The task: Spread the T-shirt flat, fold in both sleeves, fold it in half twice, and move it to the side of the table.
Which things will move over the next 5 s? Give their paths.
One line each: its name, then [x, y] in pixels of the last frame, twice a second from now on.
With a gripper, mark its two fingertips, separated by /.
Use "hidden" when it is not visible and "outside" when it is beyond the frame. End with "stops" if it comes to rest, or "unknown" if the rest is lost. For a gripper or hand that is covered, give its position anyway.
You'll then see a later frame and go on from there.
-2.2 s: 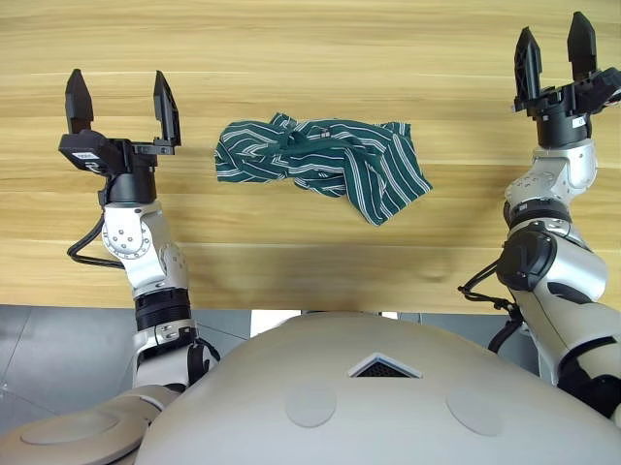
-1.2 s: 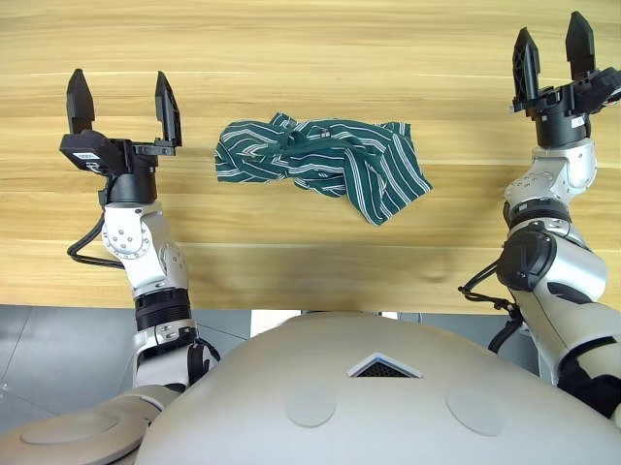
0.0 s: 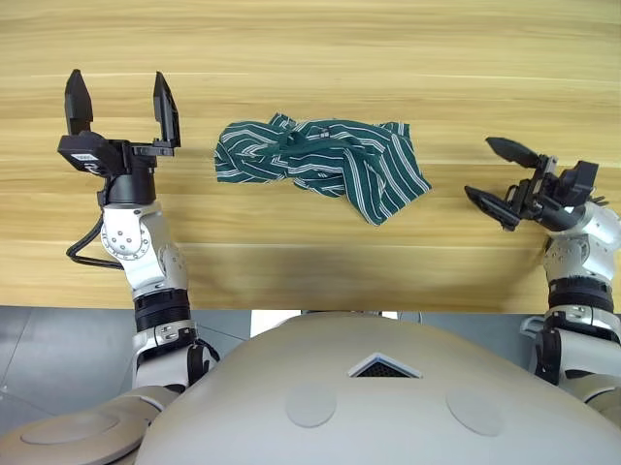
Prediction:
green striped T-shirt: [326, 161] [326, 161] [326, 161] [324, 158] [318, 153] [313, 147] [324, 136] [381, 89] [391, 59] [383, 55] [379, 55]
left gripper: [77, 70]/[158, 71] [77, 68]/[159, 70] [77, 66]/[159, 68] [79, 67]/[160, 70] [84, 72]/[163, 75] [89, 77]/[167, 80] [129, 97]/[198, 114] [172, 91]/[234, 126] [258, 78]/[307, 127] [296, 62]/[344, 116] [305, 81]/[362, 137]
right gripper: [465, 187]/[486, 139] [429, 209]/[446, 162] [393, 230]/[406, 184] [376, 230]/[385, 189] [386, 197]/[393, 168] [397, 163]/[401, 147] [412, 104]/[412, 92] outside outside outside outside

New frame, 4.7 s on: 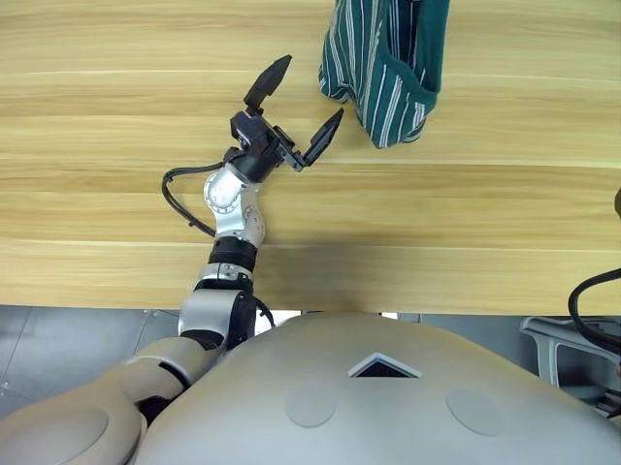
green striped T-shirt: [385, 56] [369, 53] [336, 51] [331, 52] [326, 53] [318, 46] [306, 28] [325, 73] hidden [325, 41] [327, 107]
left gripper: [290, 55]/[343, 108] [313, 92]/[371, 146] [321, 103]/[374, 142] [306, 107]/[345, 133] [291, 112]/[316, 124] [282, 114]/[298, 118] outside outside outside [231, 46]/[232, 54] [223, 98]/[224, 109]
right gripper: outside outside outside outside outside outside outside outside outside [436, 51]/[438, 45] [469, 101]/[470, 89]

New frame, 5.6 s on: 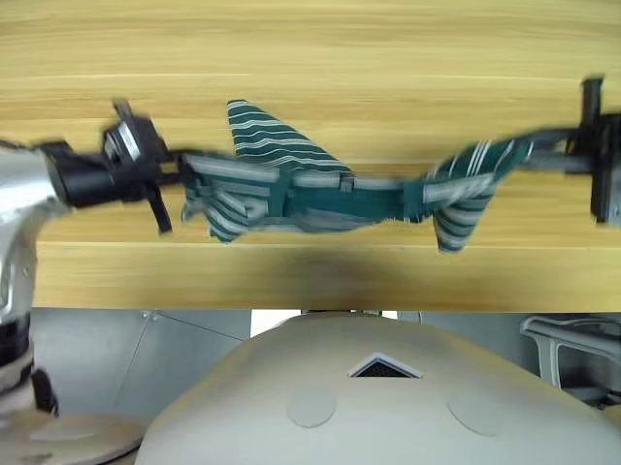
green striped T-shirt: [330, 186] hidden [320, 39] [318, 141] [318, 183] [318, 186] [316, 187] [316, 187] [316, 187] [323, 183] [324, 182]
left gripper: [213, 159]/[213, 174] outside [244, 66]/[249, 72] [243, 195]/[249, 206] [234, 237]/[238, 257] [206, 242]/[215, 277] [184, 136]/[219, 177] [293, 154]/[325, 175] [318, 182]/[344, 197] [315, 204]/[339, 218] [310, 187]/[339, 201]
right gripper: [508, 160]/[508, 143] outside [406, 84]/[407, 78] [415, 213]/[416, 205] [416, 278]/[418, 258] [431, 282]/[434, 246] [438, 207]/[453, 170] [378, 82]/[386, 68] [354, 87]/[357, 82] [374, 87]/[376, 82] [351, 37]/[353, 32]

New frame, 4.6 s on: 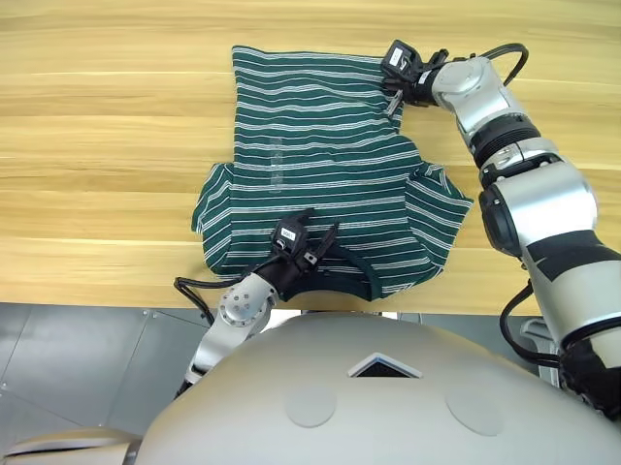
left gripper: [314, 208]/[339, 223] [310, 181]/[339, 196] [160, 180]/[193, 179] [184, 232]/[189, 232] [199, 217]/[207, 218] [196, 214]/[201, 216] [174, 205]/[179, 208] [228, 202]/[233, 205] [274, 225]/[279, 228] [293, 233]/[308, 244] [290, 230]/[309, 243]
right gripper: [379, 85]/[381, 79] [344, 25]/[346, 20] [341, 162]/[343, 157] [334, 162]/[335, 158] [335, 161]/[336, 157] [336, 161]/[337, 157] [338, 160]/[339, 156] [339, 160]/[340, 156] [336, 160]/[337, 156] [333, 160]/[334, 156] [363, 180]/[368, 173]

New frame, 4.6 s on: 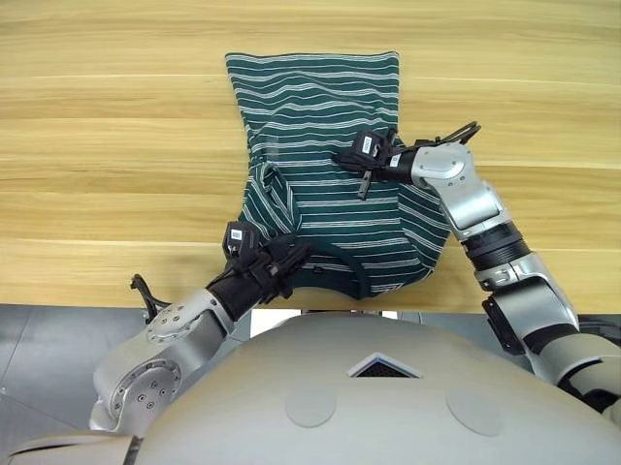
green striped T-shirt: [333, 178] [333, 177] [333, 175] [332, 174] [330, 172] [330, 172] [328, 172] [323, 172] [319, 173] [318, 175] [317, 178]
left gripper: [296, 233]/[313, 246] [289, 230]/[308, 242] [282, 226]/[303, 238] [278, 224]/[300, 237] [283, 229]/[304, 242] [284, 231]/[305, 243] [285, 232]/[307, 243] [288, 232]/[309, 243] [288, 232]/[312, 245] [282, 227]/[312, 247] [275, 222]/[312, 249]
right gripper: [332, 160]/[333, 156] [370, 185]/[376, 177] [409, 210]/[420, 199] [435, 228]/[453, 212] [429, 216]/[449, 200] [438, 206]/[448, 198] [425, 205]/[430, 200] [394, 213]/[397, 207] [373, 235]/[376, 227] [364, 235]/[374, 214] [355, 234]/[371, 201]

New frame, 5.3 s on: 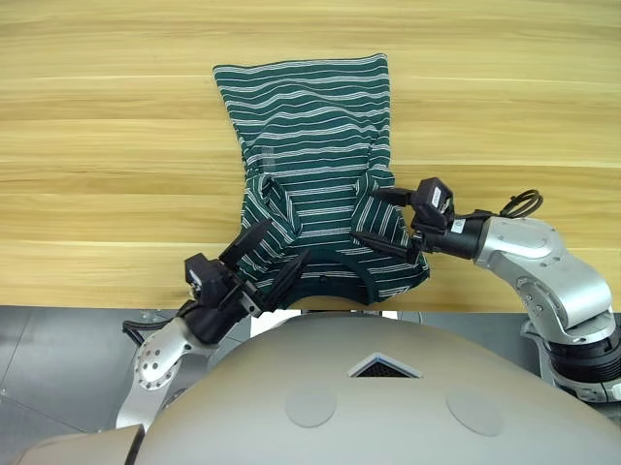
green striped T-shirt: [316, 179] [317, 179] [317, 179] [317, 179] [315, 179] [314, 179] [314, 177] [314, 176] [319, 181] [343, 196] [339, 207]
left gripper: [272, 219]/[311, 250] [243, 223]/[263, 258] [223, 227]/[226, 266] [242, 233]/[243, 272] [240, 238]/[236, 276] [249, 248]/[244, 286] [273, 255]/[267, 293] [275, 269]/[272, 289] [269, 272]/[267, 281] [265, 266]/[263, 277] [266, 294]/[264, 308]
right gripper: [350, 233]/[370, 193] [393, 227]/[406, 229] [426, 223]/[433, 262] [400, 230]/[411, 267] [389, 220]/[405, 258] [382, 214]/[403, 253] [383, 213]/[404, 250] [388, 233]/[402, 245] [391, 247]/[400, 252] [423, 247]/[429, 256] [437, 232]/[442, 244]

